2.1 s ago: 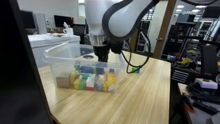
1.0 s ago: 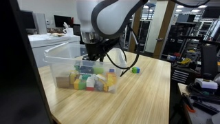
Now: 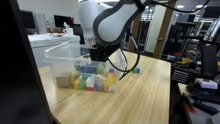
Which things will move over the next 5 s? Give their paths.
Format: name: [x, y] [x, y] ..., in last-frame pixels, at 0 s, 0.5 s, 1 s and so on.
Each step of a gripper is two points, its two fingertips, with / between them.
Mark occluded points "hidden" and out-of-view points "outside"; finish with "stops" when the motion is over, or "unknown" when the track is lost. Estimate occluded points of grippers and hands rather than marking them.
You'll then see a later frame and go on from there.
black robot gripper: [96, 76]/[103, 69] [97, 75]/[102, 69] [94, 66]/[103, 58] [98, 54]/[107, 47] [103, 51]/[112, 44] [105, 60]/[113, 51] [100, 68]/[109, 58] [98, 72]/[107, 64] [98, 72]/[106, 64] [97, 69]/[105, 61] [96, 65]/[104, 58]

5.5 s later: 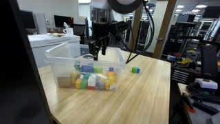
black robot gripper: [96, 61]/[103, 55] [100, 66]/[110, 57] [100, 69]/[108, 60] [98, 72]/[106, 64] [97, 73]/[106, 66] [97, 74]/[105, 67] [98, 75]/[106, 67] [100, 75]/[107, 68] [98, 74]/[105, 68] [95, 74]/[104, 67] [93, 73]/[102, 66]

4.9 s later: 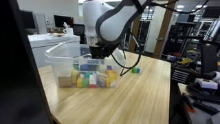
lime green block: [96, 68] [95, 68] [95, 67] [94, 66] [93, 61] [104, 40] [112, 38] [118, 46] [125, 54] [124, 62] [123, 63]
black robot gripper: [93, 73]/[102, 66] [92, 72]/[100, 66] [92, 71]/[98, 66] [92, 70]/[96, 65] [91, 64]/[96, 57] [102, 43]/[108, 35] [110, 41]/[116, 34] [116, 49]/[122, 43] [123, 57]/[128, 51] [122, 63]/[127, 57] [120, 65]/[128, 58]

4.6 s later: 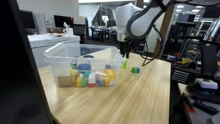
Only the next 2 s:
clear plastic bin of blocks: [85, 64] [83, 64] [78, 64] stops
black robot gripper: [121, 65]/[127, 58] [120, 63]/[128, 56] [121, 54]/[129, 47] [124, 45]/[133, 39] [122, 42]/[131, 37]

